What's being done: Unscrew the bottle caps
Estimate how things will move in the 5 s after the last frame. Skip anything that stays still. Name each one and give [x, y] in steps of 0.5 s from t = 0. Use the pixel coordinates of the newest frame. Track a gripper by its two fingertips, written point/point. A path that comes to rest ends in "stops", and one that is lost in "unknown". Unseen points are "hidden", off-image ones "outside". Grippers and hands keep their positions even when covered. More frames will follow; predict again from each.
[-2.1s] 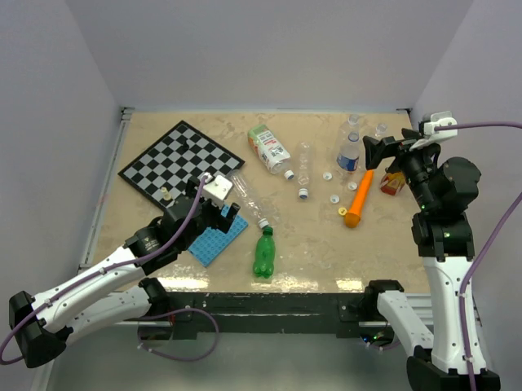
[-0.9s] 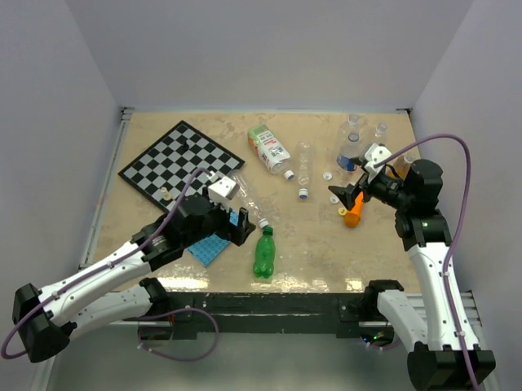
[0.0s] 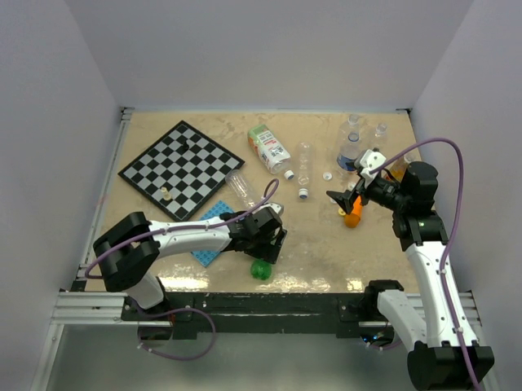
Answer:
green plastic bottle: [263, 256] [263, 255] [263, 246] [261, 226] [259, 225] [258, 225] [256, 224] [256, 225] [262, 231] stops
green bottle cap: hidden hidden [286, 230] [288, 217] [286, 217] [284, 217] [282, 215] [283, 218] [289, 226] [291, 229] [289, 231]
robot's left gripper: [252, 248]/[275, 258] [259, 254]/[274, 263] [261, 237]/[270, 253] [261, 217]/[267, 236] [258, 215]/[264, 234] [259, 216]/[265, 235] [257, 214]/[264, 233] [259, 217]/[265, 236] [270, 223]/[273, 243] [270, 225]/[273, 246] [266, 228]/[269, 248]
robot's right gripper: [328, 190]/[346, 163] [328, 190]/[346, 163] [325, 200]/[339, 170] [324, 215]/[326, 185] [299, 221]/[297, 192] [285, 220]/[285, 200] [283, 218]/[283, 206] [286, 221]/[284, 213] [296, 227]/[292, 218] [297, 232]/[292, 220] [308, 231]/[304, 200]

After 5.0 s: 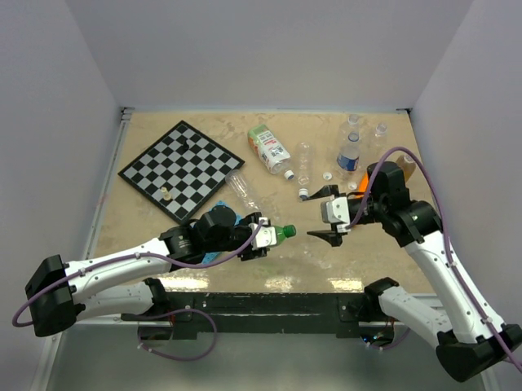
green plastic bottle: [263, 235] [262, 231] [259, 227] [257, 225] [256, 224] [255, 224] [256, 225] [262, 222] stops
green bottle cap: [290, 231] [287, 225] [284, 219] [282, 216] [280, 214] [279, 214] [280, 215] [288, 213] stops
robot's left gripper: [266, 228]/[269, 248] [263, 223]/[267, 243] [259, 219]/[264, 238] [257, 216]/[263, 235] [256, 215]/[262, 234] [255, 214]/[262, 233] [256, 215]/[263, 233] [263, 211]/[270, 230] [265, 216]/[271, 236] [268, 216]/[273, 236] [264, 217]/[269, 237]
robot's right gripper: [307, 231]/[303, 200] [304, 213]/[311, 187] [298, 209]/[305, 187] [292, 209]/[299, 189] [282, 213]/[288, 202] [280, 214]/[282, 210] [282, 216]/[283, 212] [291, 213]/[289, 205] [294, 219]/[291, 212] [298, 222]/[294, 210] [310, 224]/[306, 198]

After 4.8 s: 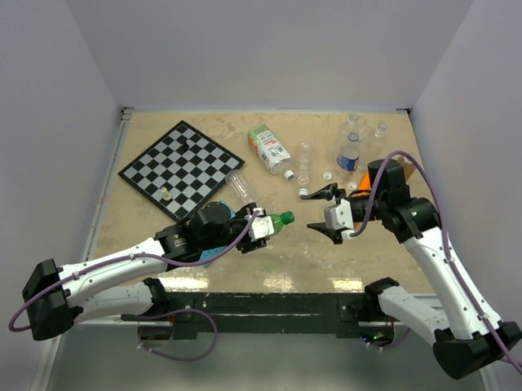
green bottle cap: [288, 218] [286, 214] [282, 209] [281, 209] [281, 211] [282, 214] [290, 214] [292, 214] [289, 219] stops
robot's right gripper: [307, 224]/[303, 198] [307, 221]/[307, 194] [295, 214]/[298, 195] [287, 212]/[289, 198] [283, 213]/[284, 205] [283, 214]/[283, 207] [297, 217]/[293, 208] [297, 217]/[294, 207] [306, 212]/[304, 186] [309, 215]/[309, 189] [299, 204]/[304, 187]

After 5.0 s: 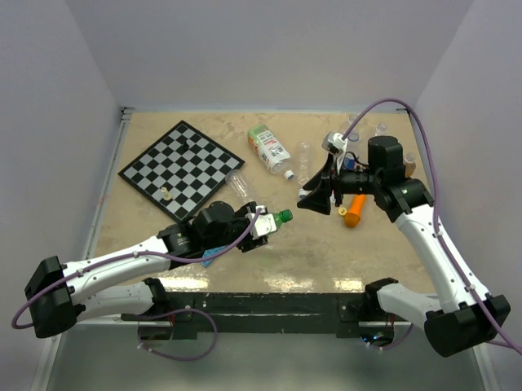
robot's right gripper: [298, 203]/[304, 187] [285, 213]/[291, 202] [283, 213]/[286, 209] [286, 210]/[286, 206] [296, 213]/[293, 206] [295, 214]/[292, 207] [296, 218]/[293, 207] [305, 223]/[300, 194] [310, 223]/[310, 192] [296, 214]/[302, 194] [287, 216]/[292, 204]

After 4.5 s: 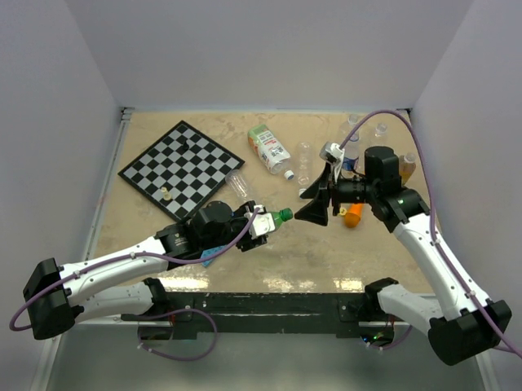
green bottle cap: [286, 214] [286, 215] [286, 215] [287, 211] [290, 211] [292, 219] [294, 240] [313, 256] stops
robot's right gripper: [295, 214]/[301, 195] [286, 216]/[292, 205] [286, 216]/[288, 210] [288, 213]/[289, 207] [298, 213]/[294, 204] [299, 212]/[296, 204] [302, 214]/[302, 213] [309, 220]/[308, 214] [313, 241]/[308, 228] [311, 241]/[307, 226] [309, 243]/[304, 227]

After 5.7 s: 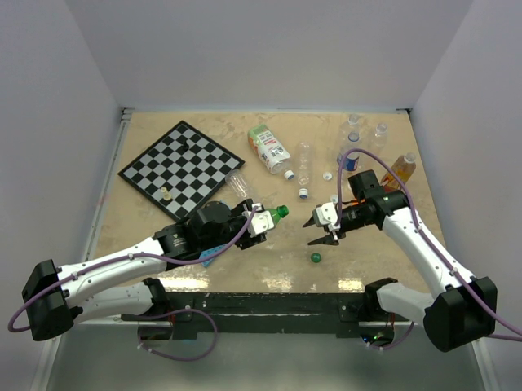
green plastic bottle: [260, 221] [260, 221] [260, 221] [260, 221] [261, 220] [263, 219] [267, 216] [272, 209] [280, 197] [287, 189] [289, 188]
robot's left gripper: [259, 212]/[266, 231] [259, 212]/[266, 231] [259, 212]/[266, 231] [259, 212]/[266, 231] [259, 212]/[266, 231] [265, 208]/[274, 228] [266, 207]/[276, 225] [272, 201]/[282, 217] [280, 187]/[291, 201] [287, 180]/[299, 194] [289, 181]/[301, 194]
robot's right gripper: [308, 243]/[303, 227] [308, 243]/[303, 226] [308, 243]/[304, 226] [309, 243]/[304, 226] [309, 244]/[304, 226] [308, 243]/[302, 225] [308, 244]/[302, 224] [301, 224]/[298, 203] [290, 231]/[282, 208] stops

